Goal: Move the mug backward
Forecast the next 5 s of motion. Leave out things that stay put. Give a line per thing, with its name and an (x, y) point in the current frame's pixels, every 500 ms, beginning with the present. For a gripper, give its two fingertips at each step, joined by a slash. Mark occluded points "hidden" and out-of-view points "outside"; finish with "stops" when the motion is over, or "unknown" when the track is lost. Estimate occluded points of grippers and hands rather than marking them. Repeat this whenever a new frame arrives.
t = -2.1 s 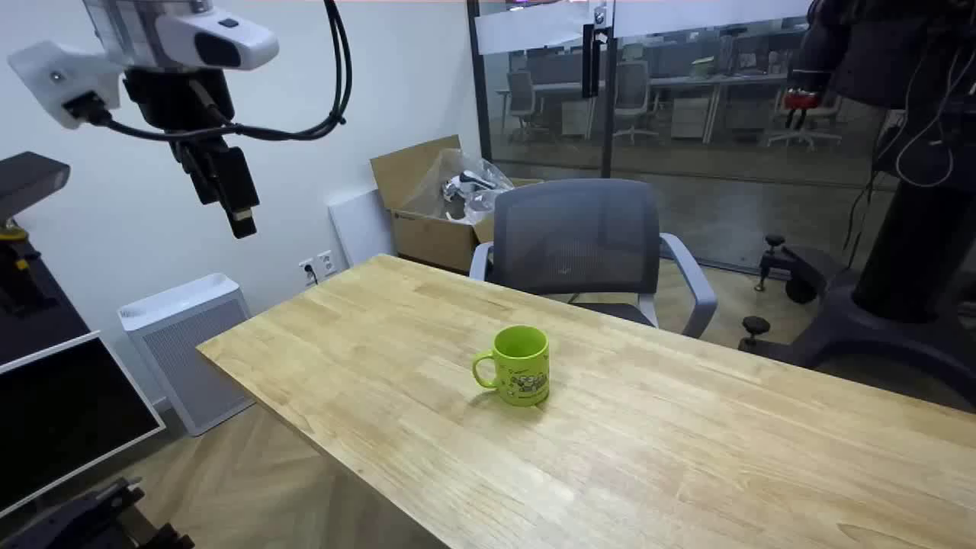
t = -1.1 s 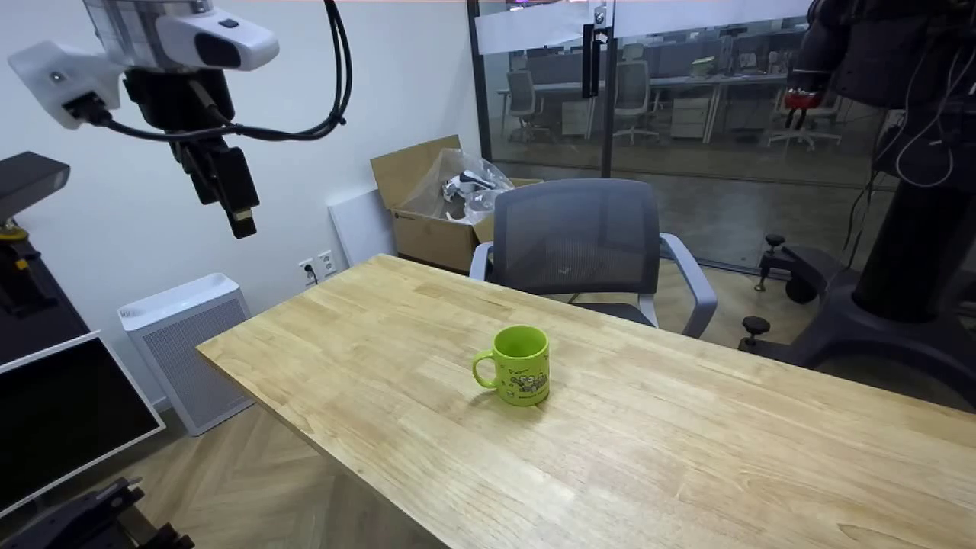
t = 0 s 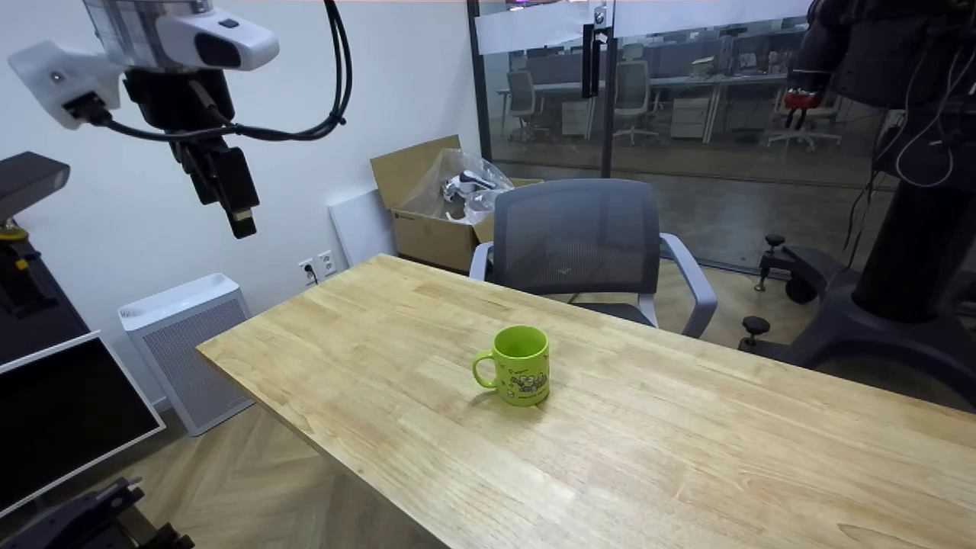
gripper: (245, 230)/(213, 199) (245, 230)/(213, 199) (247, 231)/(215, 200) (293, 230)/(257, 205) (355, 200)/(314, 177) (396, 174)/(347, 151) (423, 152)/(373, 132) (458, 144)/(407, 128) (467, 149)/(416, 132) (467, 149)/(416, 132) (470, 168)/(419, 150)

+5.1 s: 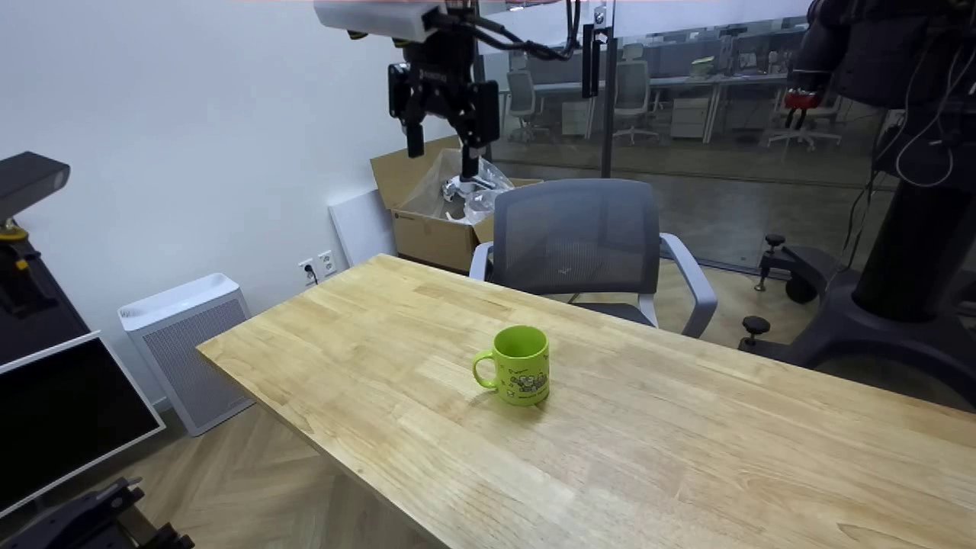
gripper: (469, 176)/(419, 157) (465, 224)/(417, 201) (464, 272)/(417, 245) (498, 303)/(449, 279) (516, 315)/(466, 295) (530, 314)/(479, 297) (530, 313)/(479, 297) (530, 316)/(479, 299) (540, 329)/(490, 312) (551, 342)/(501, 325) (562, 344)/(513, 328)

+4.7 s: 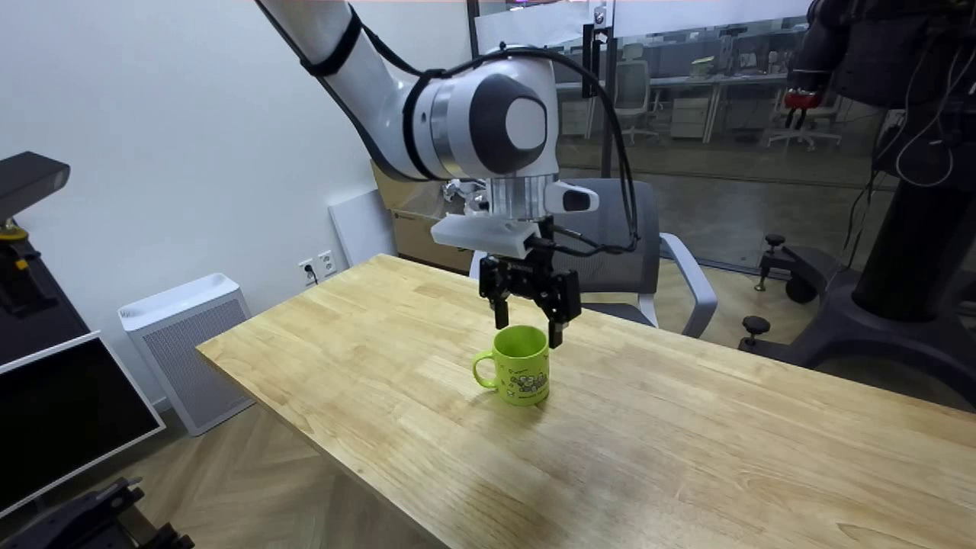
green mug: (515, 366) (515, 366) (515, 366) (515, 366) (515, 366) (515, 366) (515, 371) (518, 376) (526, 378) (537, 372) (546, 355)
gripper: (554, 345)/(505, 328) (567, 344)/(518, 327) (570, 350)/(522, 331) (565, 359)/(519, 337) (565, 372)/(521, 347) (565, 384)/(522, 359) (553, 382)/(532, 370) (546, 377)/(541, 374) (549, 376)/(544, 374) (567, 371)/(562, 369) (572, 351)/(567, 348)

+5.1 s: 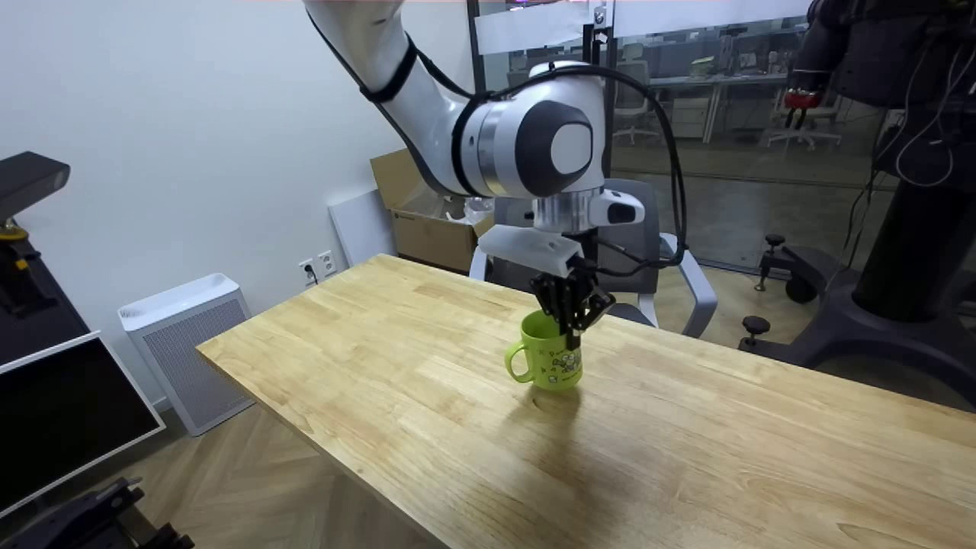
green mug: (547, 351) (556, 353) (567, 360) (580, 375) (589, 390) (589, 404) (589, 419) (588, 432) (586, 448) (586, 458) (586, 461)
gripper: (573, 347)/(568, 345) (577, 345)/(571, 343) (596, 355)/(591, 352) (613, 376)/(607, 372) (621, 395)/(615, 390) (620, 417)/(615, 412) (622, 433)/(616, 427) (623, 445)/(617, 438) (621, 468)/(615, 461) (620, 473)/(614, 466) (622, 477)/(613, 466)

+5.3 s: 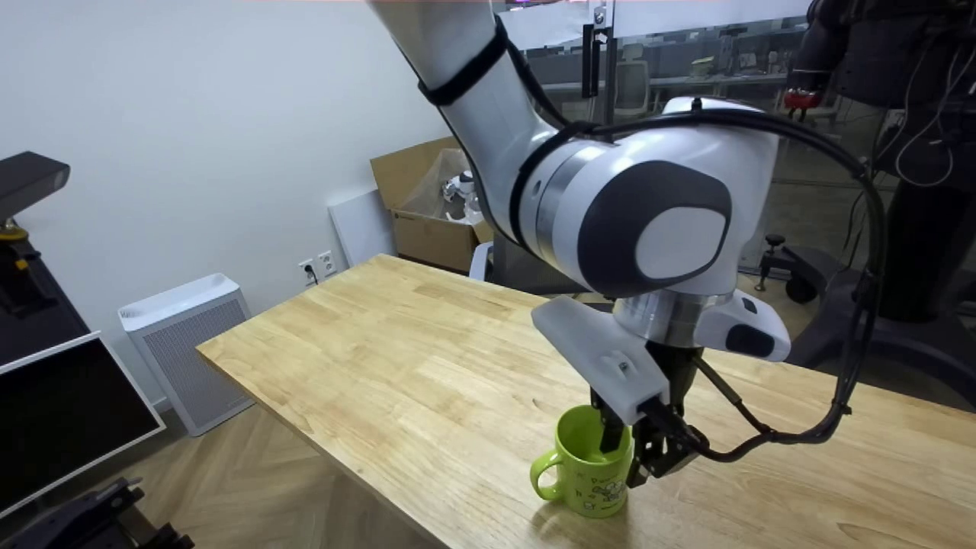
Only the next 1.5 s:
gripper: (635, 482)/(611, 453) (662, 484)/(610, 425) (686, 406)/(626, 358) (687, 348)/(624, 311)

